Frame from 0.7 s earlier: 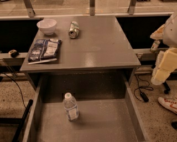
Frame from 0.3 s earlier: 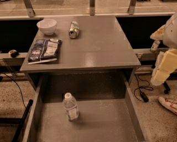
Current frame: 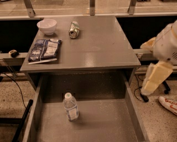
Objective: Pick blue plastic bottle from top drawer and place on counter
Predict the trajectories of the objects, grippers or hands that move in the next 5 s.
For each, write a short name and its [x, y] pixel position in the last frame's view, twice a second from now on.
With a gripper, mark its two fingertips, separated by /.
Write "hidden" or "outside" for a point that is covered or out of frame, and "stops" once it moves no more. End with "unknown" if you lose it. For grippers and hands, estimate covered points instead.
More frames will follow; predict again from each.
clear plastic bottle with blue label: [71, 108] [71, 108] [71, 108] [71, 108] [71, 108] [71, 108] [71, 108] [69, 108] [71, 102] [78, 89] [93, 65]
robot gripper: [140, 47]/[144, 93] [127, 54]/[136, 103] [112, 62]/[120, 112] [95, 71]/[100, 120] [76, 79]/[80, 123] [74, 85]/[75, 122] [71, 91]/[70, 120] [69, 96]/[66, 114] [72, 91]/[69, 106] [80, 78]/[77, 94] [93, 55]/[90, 69]

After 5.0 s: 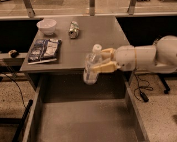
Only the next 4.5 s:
clear plastic bottle with blue label: [93, 65] [103, 51] [110, 45] [115, 43] [114, 42] [112, 42] [112, 40] [113, 39] [113, 40] [114, 40]
robot gripper: [93, 55]/[90, 69] [103, 41]/[100, 52] [110, 35]/[106, 44] [115, 34]/[111, 41] [114, 34]/[110, 42] [112, 33]/[107, 43] [112, 32]/[107, 43] [115, 30]/[107, 43] [121, 26]/[109, 47] [126, 23]/[110, 49]

